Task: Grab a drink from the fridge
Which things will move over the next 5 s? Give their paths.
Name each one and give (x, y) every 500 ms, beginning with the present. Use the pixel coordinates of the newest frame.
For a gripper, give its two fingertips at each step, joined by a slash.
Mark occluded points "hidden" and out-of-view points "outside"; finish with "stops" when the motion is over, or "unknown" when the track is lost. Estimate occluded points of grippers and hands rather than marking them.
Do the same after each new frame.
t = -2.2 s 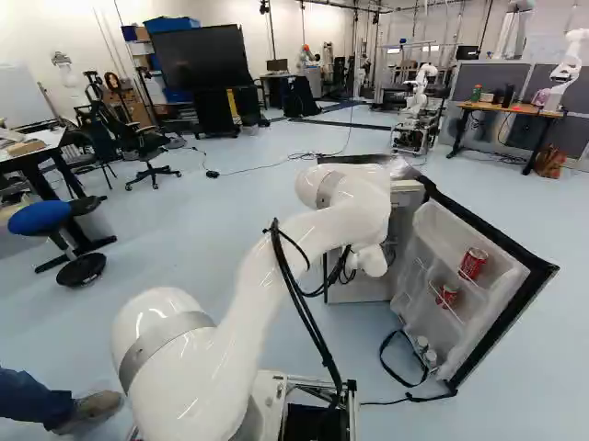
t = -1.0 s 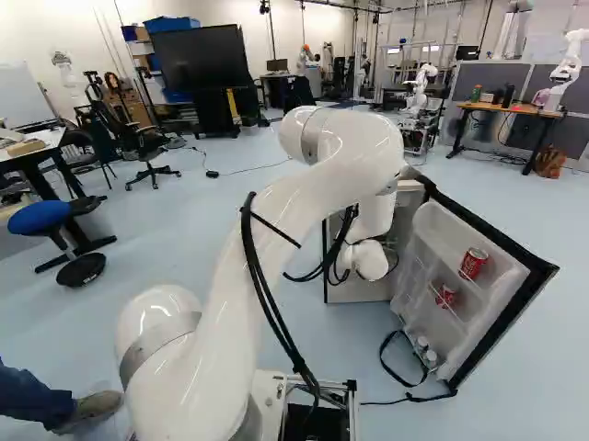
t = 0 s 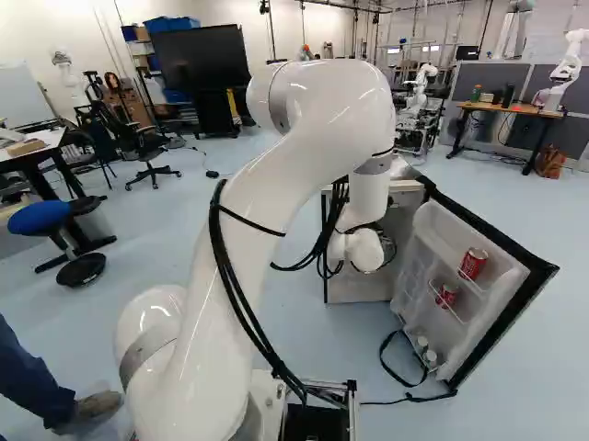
red soda can: hidden hidden hidden hidden hidden hidden hidden (366, 170) (357, 166) (349, 167) (344, 168)
robot's right gripper: (359, 220)/(370, 220) (360, 214)/(372, 213) (360, 210)/(372, 209) (360, 202)/(373, 202) (361, 194)/(374, 193) (362, 184)/(375, 183) (361, 172)/(374, 170) (356, 163)/(369, 161) (350, 160)/(362, 158) (345, 160)/(357, 158) (341, 160)/(352, 159)

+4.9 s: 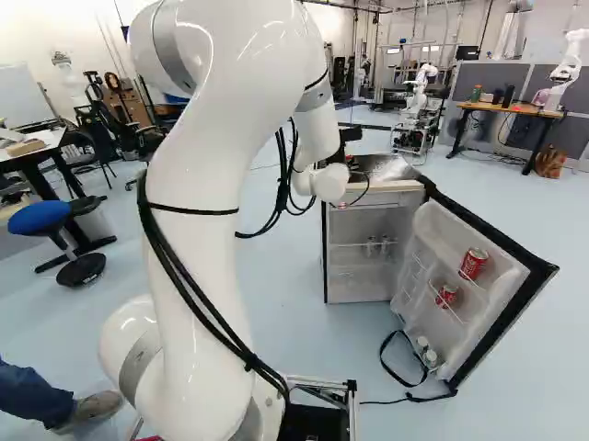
robot's right gripper: (342, 160)/(353, 159) (339, 159)/(350, 159) (337, 160)/(352, 159) (328, 161)/(361, 159) (330, 158)/(365, 155) (342, 151)/(380, 148) (358, 142)/(398, 139) (375, 132)/(418, 129) (394, 122)/(442, 118) (415, 128)/(465, 126) (437, 136)/(490, 138)

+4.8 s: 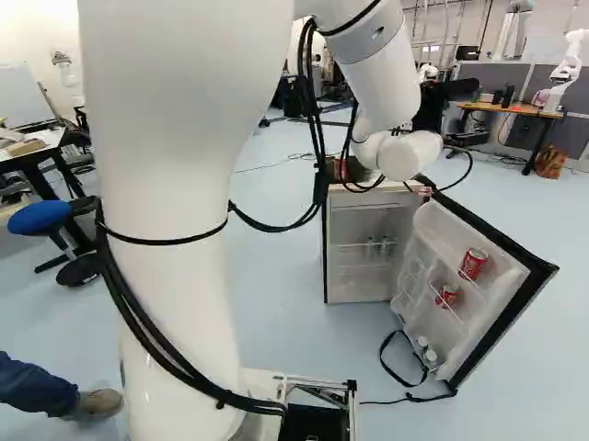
robot's right gripper: (428, 133)/(480, 133) (450, 141)/(505, 145) (471, 149)/(529, 156) (490, 156)/(551, 165) (507, 165)/(569, 176) (522, 172)/(585, 185) (533, 179)/outside (531, 191)/outside (523, 205)/(581, 222) (512, 222)/(568, 242) (504, 234)/(558, 255)

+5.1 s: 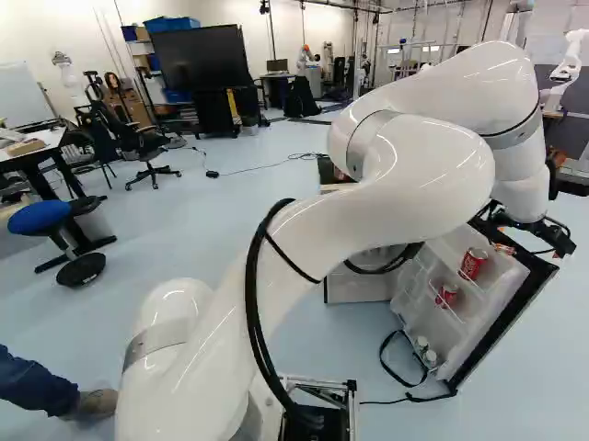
black mini fridge door: (464, 284) (464, 284) (456, 286) (445, 287) (434, 287) (436, 287) (445, 288) (443, 288) (433, 287) (420, 284) (408, 279)
robot's right gripper: (504, 234)/(558, 255) (503, 237)/(557, 259) (501, 247)/(557, 272) (496, 259)/(554, 288) (478, 260)/(533, 289) (481, 258)/(537, 287) (503, 263)/(562, 294) (505, 273)/(567, 308) (491, 279)/(552, 317) (471, 277)/(528, 314) (446, 270)/(500, 302)

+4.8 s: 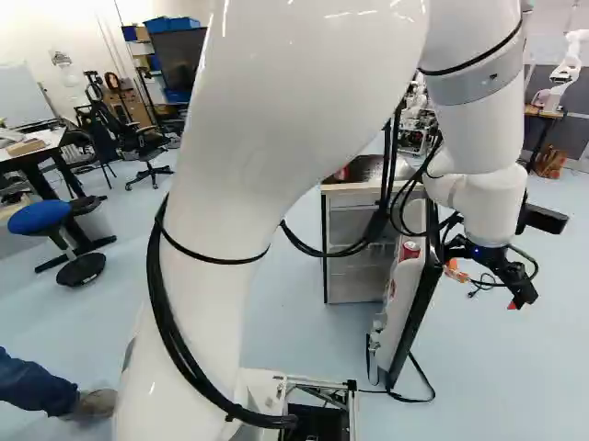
black mini fridge door: (411, 281) (402, 277) (392, 273) (385, 267) (378, 259) (377, 255) (376, 251) (375, 249) stops
robot's right gripper: (456, 273)/(511, 307) (433, 264)/(483, 293) (412, 255)/(459, 278) (394, 246)/(438, 265) (378, 238)/(419, 252) (362, 232)/(401, 242) (348, 227)/(385, 235) (340, 221)/(376, 227) stops

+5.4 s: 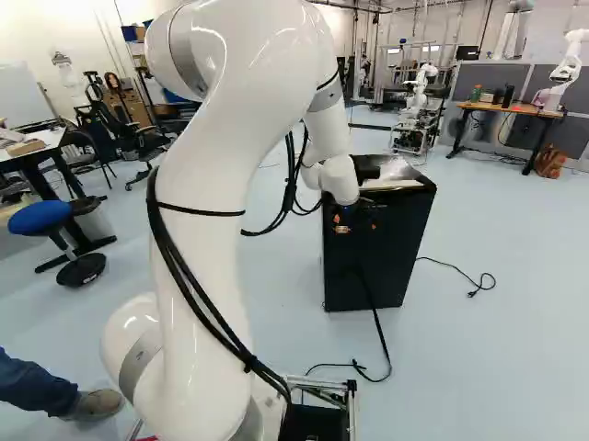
robot's right gripper: (341, 221)/(375, 227) (340, 219)/(373, 224) (339, 221)/(373, 226) (340, 228)/(375, 235) (336, 228)/(374, 236) (329, 211)/(367, 216) (324, 188)/(361, 190) (320, 169)/(356, 170) (319, 166)/(353, 166) (321, 162)/(353, 162) (329, 158)/(360, 158)

